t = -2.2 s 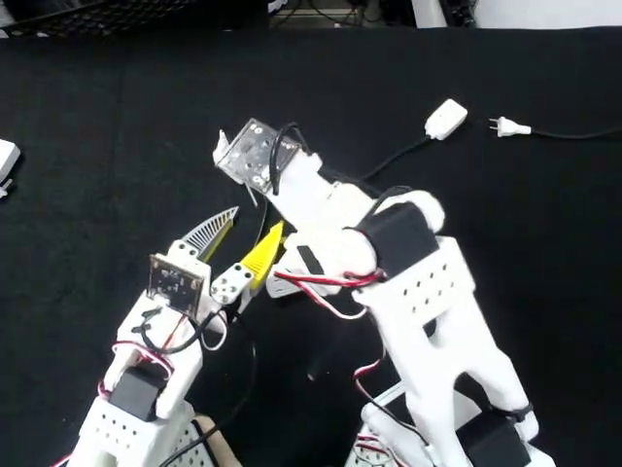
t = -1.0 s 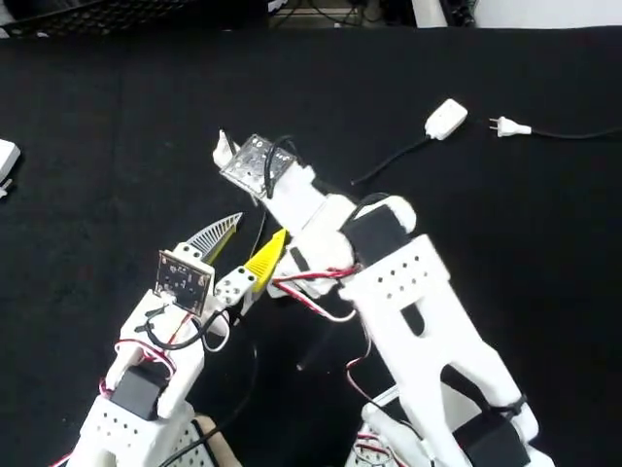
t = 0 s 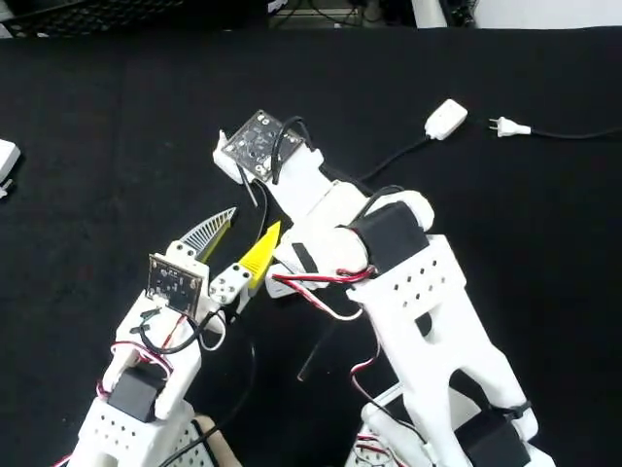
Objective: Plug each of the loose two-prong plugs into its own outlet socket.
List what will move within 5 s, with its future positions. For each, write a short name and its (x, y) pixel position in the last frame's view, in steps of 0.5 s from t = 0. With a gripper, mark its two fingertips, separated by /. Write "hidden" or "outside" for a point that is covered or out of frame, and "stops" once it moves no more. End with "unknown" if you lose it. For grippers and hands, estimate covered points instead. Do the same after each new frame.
left gripper: (236, 206)/(281, 220) (225, 228)/(266, 240) (232, 258)/(265, 273) (237, 255)/(269, 278) (241, 258)/(271, 280) (246, 267)/(273, 284) (250, 263)/(271, 276) (248, 255)/(268, 266) (235, 257)/(255, 266) (201, 259)/(220, 265) (167, 261)/(186, 264)
right gripper: (289, 238)/(300, 227) (343, 231)/(356, 222) (367, 235)/(381, 227) (365, 241)/(379, 233) (364, 243)/(378, 235) (370, 241)/(383, 233) (376, 241)/(390, 234) (373, 245)/(387, 237) (358, 249)/(371, 241) (328, 256)/(341, 247) (299, 264)/(311, 254)

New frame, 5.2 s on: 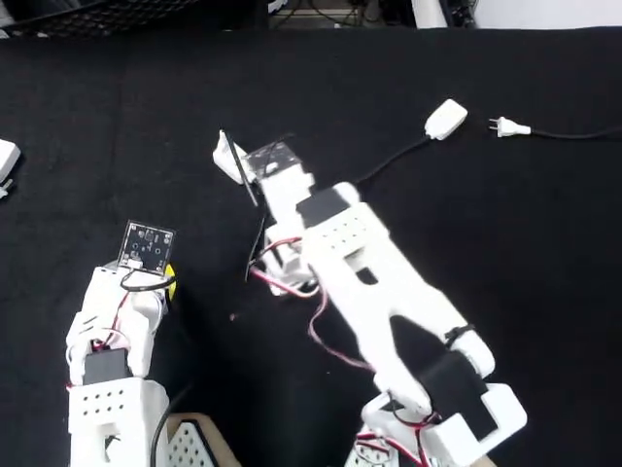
right gripper: (286, 268)/(297, 257) (283, 273)/(295, 262) (280, 277)/(292, 266) (278, 273)/(290, 262) (279, 273)/(290, 262) (280, 274)/(291, 263) (281, 274)/(293, 264) (278, 272)/(289, 261) (275, 270)/(286, 259) (270, 263)/(282, 253) (275, 257)/(287, 247)

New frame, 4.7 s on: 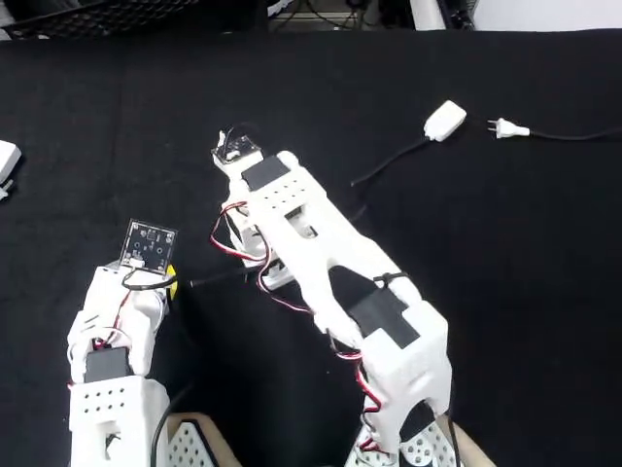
white outlet socket with black cord: (289, 270) (290, 268) (310, 252) (327, 240) (326, 233) (316, 227) (310, 224) hidden hidden hidden (310, 224)
white two-prong plug with black cord: hidden hidden hidden (342, 275) (341, 258) (339, 229) (325, 212) (296, 212) (266, 212) (256, 208) (290, 176)
left gripper: (153, 262)/(171, 264) (153, 262)/(171, 264) (153, 262)/(171, 264) (152, 262)/(170, 264) (152, 262)/(170, 264) (152, 262)/(170, 264) (165, 256)/(185, 261) (198, 242)/(222, 256) (231, 228)/(258, 250) (240, 223)/(271, 251) (207, 205)/(247, 215)
right gripper: (268, 261)/(280, 250) (280, 255)/(293, 245) (303, 242)/(318, 234) (324, 249)/(339, 242) (331, 244)/(346, 239) (329, 224)/(346, 218) (317, 212)/(333, 206) (290, 215)/(304, 207) (262, 219)/(275, 207) (252, 215)/(265, 203) (285, 183)/(299, 173)

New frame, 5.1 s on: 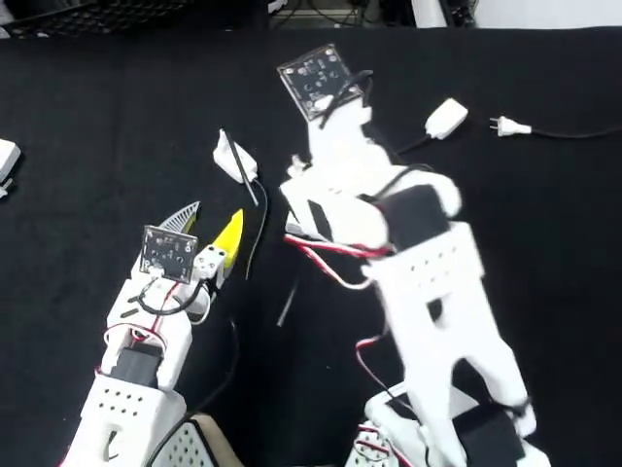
white two-prong plug with black cord: (297, 169) (253, 188) (247, 188) (259, 183) (251, 223) (250, 232) (251, 232) (250, 231) (252, 224) (254, 217) (256, 213)
left gripper: (200, 201)/(242, 208) (204, 201)/(244, 212) (207, 202)/(245, 215) (224, 205)/(263, 221) (230, 210)/(268, 231) (234, 213)/(272, 236) (236, 214)/(274, 237) (231, 215)/(268, 236) (180, 213)/(220, 223) (129, 212)/(173, 210) (81, 234)/(122, 222)
right gripper: (292, 177)/(306, 166) (248, 196)/(261, 184) (243, 197)/(257, 184) (255, 192)/(268, 179) (248, 231)/(261, 219) (247, 240)/(260, 227) (248, 241)/(260, 228) (248, 241)/(261, 227) (260, 243)/(281, 225) (273, 246)/(301, 222) (275, 244)/(310, 215)

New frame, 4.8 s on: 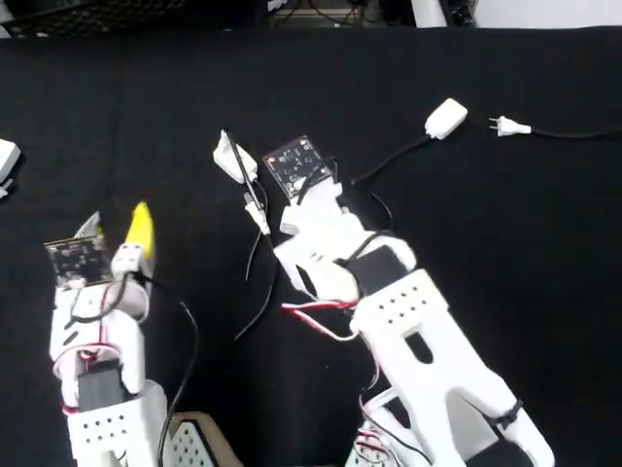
white outlet socket with black cord: (305, 224) hidden hidden hidden hidden (320, 265) hidden hidden hidden (325, 264) (325, 264)
white two-prong plug with black cord: (256, 213) (256, 213) hidden hidden (245, 211) (241, 214) hidden (273, 299) (282, 306) (289, 311) (289, 311)
left gripper: (98, 211)/(144, 201) (63, 262)/(98, 250) (58, 275)/(90, 264) (58, 275)/(90, 266) (58, 275)/(90, 266) (65, 271)/(98, 263) (75, 267)/(109, 259) (161, 253)/(203, 253) (138, 249)/(180, 246) (109, 251)/(151, 248) (104, 255)/(146, 253)
right gripper: (281, 248)/(313, 220) (266, 242)/(301, 213) (249, 224)/(282, 198) (248, 222)/(272, 204) (245, 220)/(260, 207) (239, 222)/(253, 209) (271, 305)/(283, 292) (271, 306)/(283, 293) (280, 313)/(292, 300) (287, 319)/(299, 306) (287, 328)/(308, 304)

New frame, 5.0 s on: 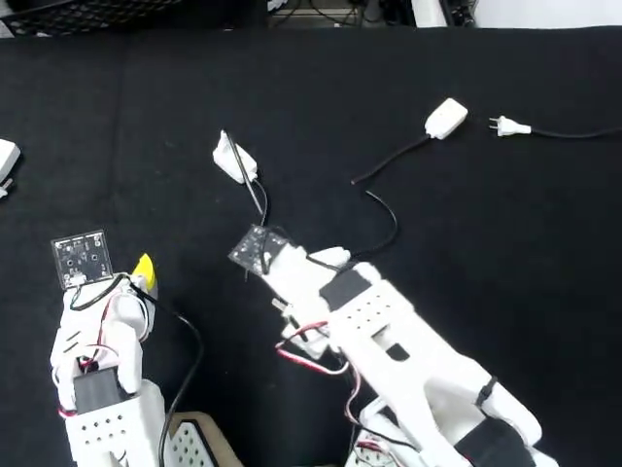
white two-prong plug with black cord: (289, 311) hidden hidden (261, 278) (261, 287) (264, 288) stops
left gripper: (104, 255)/(146, 253) (104, 255)/(146, 253) (104, 255)/(146, 253) (136, 241)/(181, 240) (198, 221)/(240, 236) (226, 229)/(266, 250) stops
right gripper: (287, 328)/(308, 304) (283, 324)/(300, 305) (272, 311)/(285, 298) (260, 287)/(272, 273) (259, 296)/(271, 282) stops

